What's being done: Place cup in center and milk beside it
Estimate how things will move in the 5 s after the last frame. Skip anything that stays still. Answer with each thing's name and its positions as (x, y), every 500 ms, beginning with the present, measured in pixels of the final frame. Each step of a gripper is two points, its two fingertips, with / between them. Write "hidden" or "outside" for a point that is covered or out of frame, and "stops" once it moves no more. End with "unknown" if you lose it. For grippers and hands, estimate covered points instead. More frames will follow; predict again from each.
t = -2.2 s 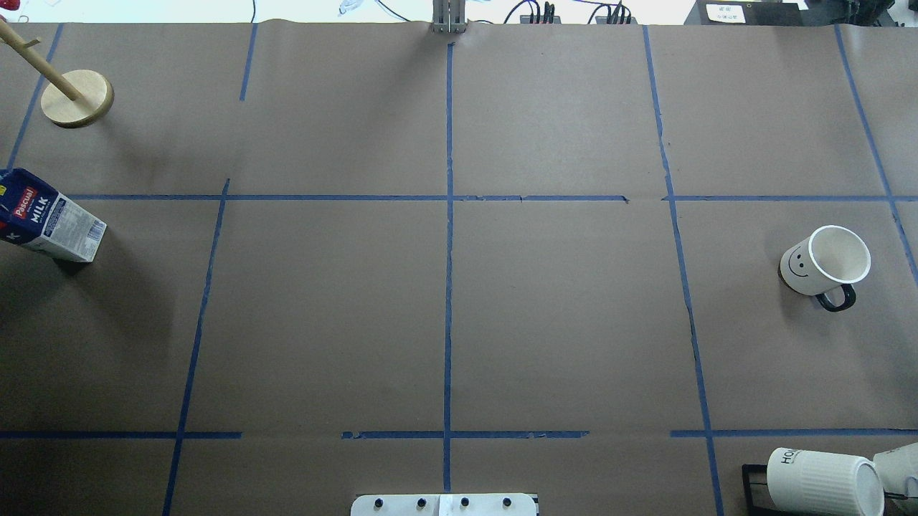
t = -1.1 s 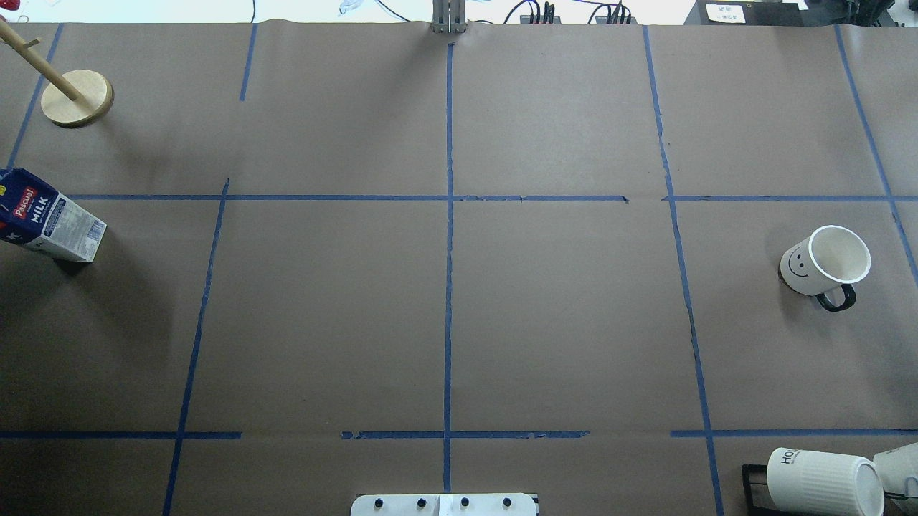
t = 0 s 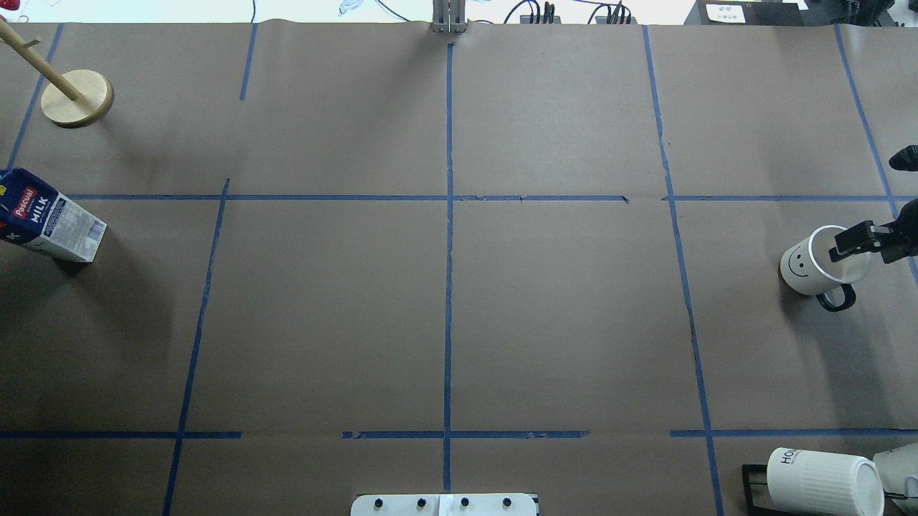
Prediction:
white mug with black handle: (826, 264) (749, 243) (673, 222) (598, 212) (525, 214) (471, 216) stops
blue and white milk carton: (47, 218) (47, 218) (47, 218) (47, 218) (47, 218) (47, 218) (47, 218) (47, 218) (47, 218) (47, 218) (86, 196)
robot's left gripper: outside outside outside outside outside outside outside outside outside/(21, 177) outside/(44, 203) (8, 205)/(44, 207)
robot's right gripper: (834, 256)/(883, 257) (834, 256)/(850, 256) (691, 216)/(695, 216) (529, 199)/(533, 200) (504, 208)/(507, 209) (495, 222)/(501, 223) (503, 185)/(541, 196) (593, 165)/(645, 182) (608, 171)/(659, 186) (609, 174)/(660, 189) (607, 178)/(658, 192)

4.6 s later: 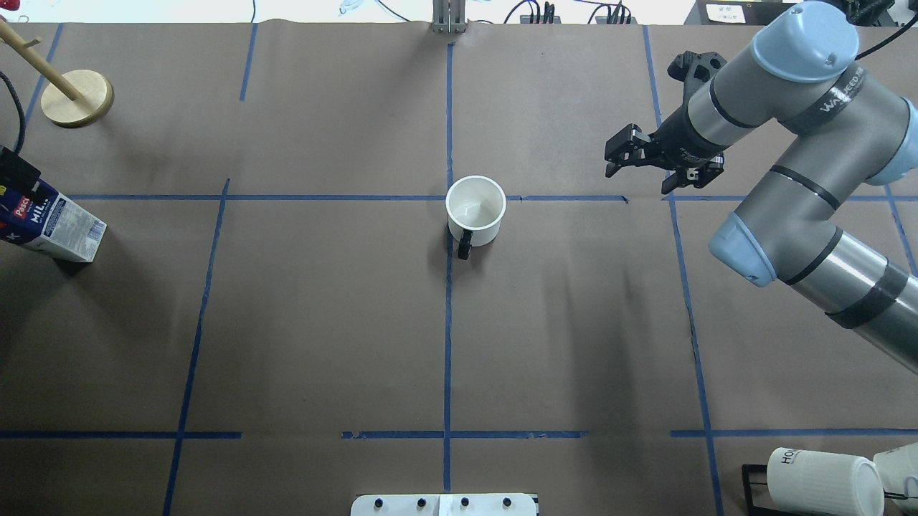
blue and white milk carton: (47, 218) (99, 189) (156, 161) (365, 183) (411, 194) stops
robot's left gripper: outside/(45, 206) (18, 199)/(44, 201) (133, 155)/(158, 154) (351, 168)/(377, 164) (395, 181)/(419, 179) (397, 184)/(427, 182) (394, 161)/(454, 154) (309, 108)/(374, 101) (141, 112)/(201, 119) outside/(8, 131) outside
robot's right gripper: (609, 175)/(660, 190) (606, 178)/(657, 193) (608, 179)/(659, 193) (628, 189)/(679, 204) (630, 191)/(681, 205) (629, 191)/(681, 205) (630, 192)/(682, 206) (644, 187)/(695, 201) (771, 162)/(823, 171) outside outside

